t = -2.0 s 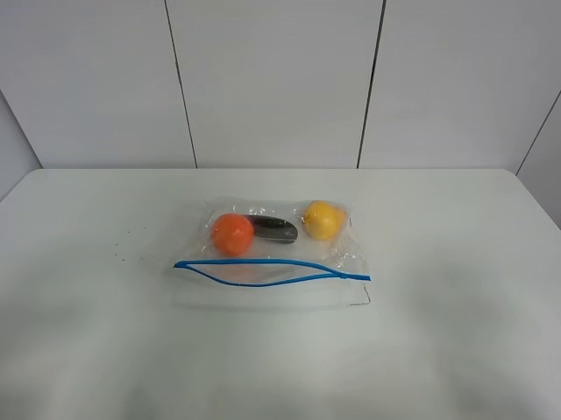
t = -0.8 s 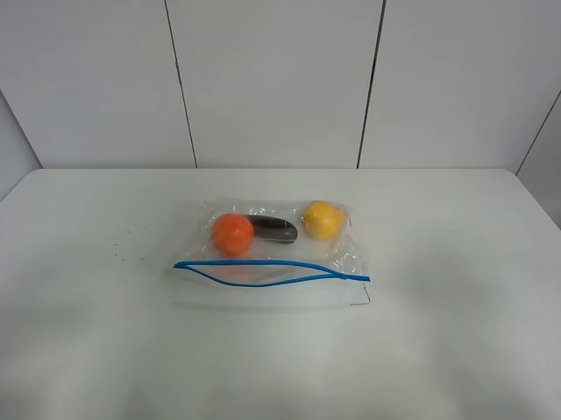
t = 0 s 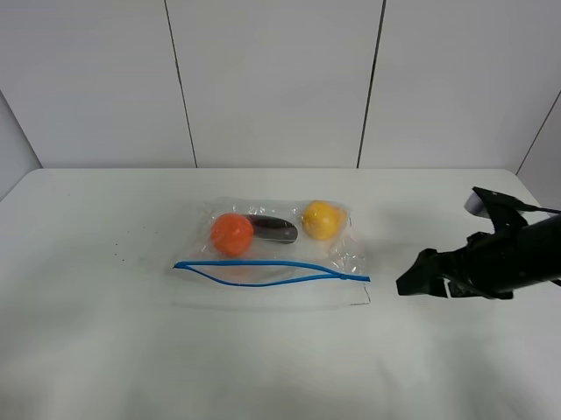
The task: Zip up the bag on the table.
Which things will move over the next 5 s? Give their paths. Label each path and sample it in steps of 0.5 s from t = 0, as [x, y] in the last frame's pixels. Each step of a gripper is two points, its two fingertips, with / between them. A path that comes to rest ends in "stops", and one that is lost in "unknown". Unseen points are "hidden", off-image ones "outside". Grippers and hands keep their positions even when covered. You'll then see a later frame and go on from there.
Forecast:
clear bag with blue zipper: [273, 243] [273, 243] [273, 243] [273, 243] [273, 243] [273, 242] [272, 240] [272, 238] [274, 229] [276, 220] [280, 217]
orange: [232, 234] [232, 234] [232, 234] [232, 234] [232, 234] [232, 234] [231, 233] [231, 233] [236, 225] [242, 218] [245, 216]
purple eggplant: [263, 228] [263, 228] [263, 228] [263, 228] [263, 228] [263, 228] [262, 228] [262, 228] [269, 224] [277, 222] [280, 225]
yellow pear: [323, 220] [323, 220] [323, 220] [323, 220] [323, 220] [323, 220] [323, 221] [323, 221] [328, 222] [334, 226] [339, 233]
right gripper: [398, 288]/[447, 291] [360, 258]/[389, 271] [364, 258]/[379, 277] [363, 250]/[371, 274] [340, 246]/[350, 268] [338, 250]/[344, 265] [341, 254]/[343, 262] [341, 255]/[343, 261] [344, 238]/[345, 244] [348, 220]/[349, 226] [349, 214]/[351, 220]

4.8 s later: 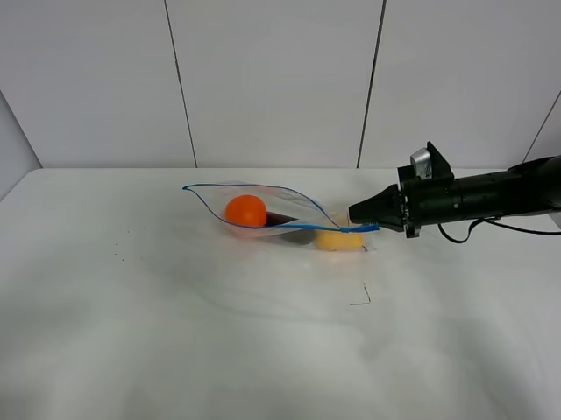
left gripper: outside outside outside [91, 173]/[87, 190] [213, 205]/[212, 226] [307, 181]/[302, 231] [330, 189]/[324, 236] [352, 197]/[346, 240] [347, 215]/[344, 234] [341, 223]/[340, 230] [341, 224]/[340, 230]

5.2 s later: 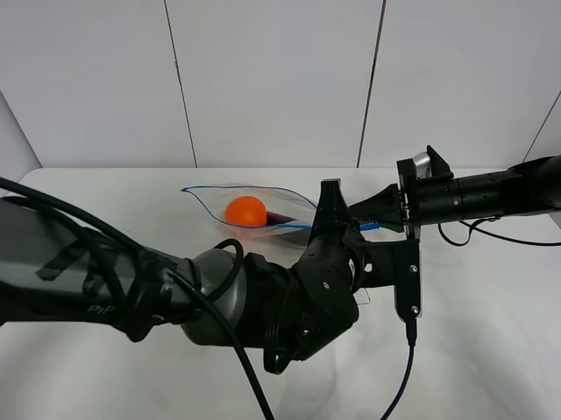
orange: [245, 216] [245, 216] [245, 217] [245, 218] hidden hidden hidden [254, 213] stops
left gripper: [343, 225]/[342, 230] [343, 225]/[342, 230] [333, 224]/[332, 230] [322, 226]/[321, 231] [302, 219]/[301, 224] [279, 211]/[278, 216] [256, 203]/[256, 208] [237, 196]/[237, 201] [223, 191]/[223, 196] [213, 188]/[213, 194] [207, 177]/[209, 200]
right gripper: [348, 212]/[350, 219] [348, 212]/[350, 219] [348, 214]/[349, 221] [349, 222]/[351, 229] [351, 225]/[353, 232] [353, 228]/[355, 235] [355, 230]/[357, 237] stops

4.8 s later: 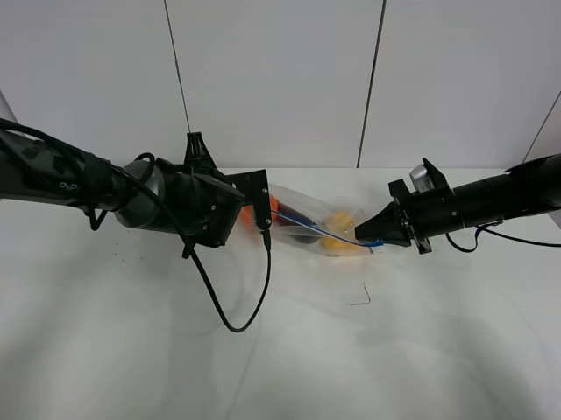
left gripper: [209, 187]/[209, 192] [204, 157]/[209, 215] [196, 148]/[209, 222] [196, 173]/[197, 225] [153, 189]/[140, 217] [86, 185]/[77, 216] [50, 205]/[44, 227] [19, 223]/[15, 237] outside outside outside

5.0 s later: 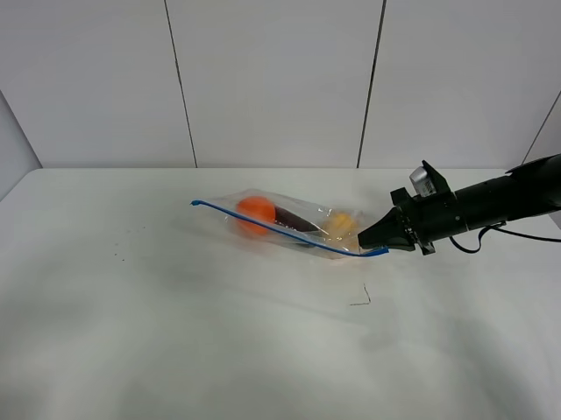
clear bag with blue zipper: [289, 225] [289, 225] [289, 225] [289, 225] [289, 225] [289, 228] [287, 241] [285, 254] [283, 264] stops
orange: [255, 216] [255, 216] [255, 216] [255, 216] [255, 216] [254, 217] [252, 220] [248, 228] [245, 234] stops
yellow pear: [341, 233] [341, 233] [341, 233] [341, 233] [341, 233] [341, 234] [343, 240] [343, 245] stops
right gripper: [359, 238]/[360, 245] [359, 238]/[360, 245] [359, 238]/[360, 245] [359, 238]/[360, 245] [359, 238]/[360, 245] [357, 236]/[363, 246] [351, 228]/[378, 252] [385, 238]/[425, 251] [427, 248]/[481, 248] [455, 249]/[515, 241] [470, 237]/[507, 231]

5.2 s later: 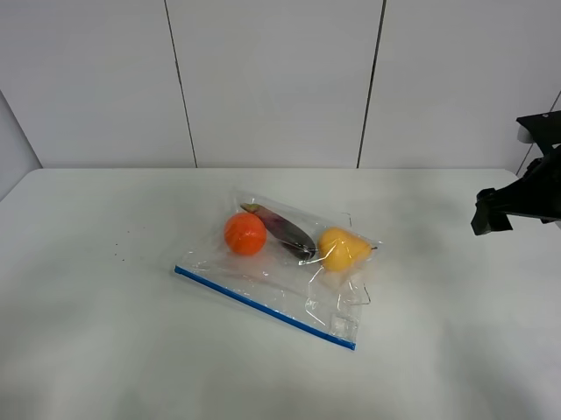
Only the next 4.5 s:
right gripper: [475, 231]/[498, 228] [502, 254]/[521, 259] [536, 273]/[545, 282] outside outside outside outside outside outside outside

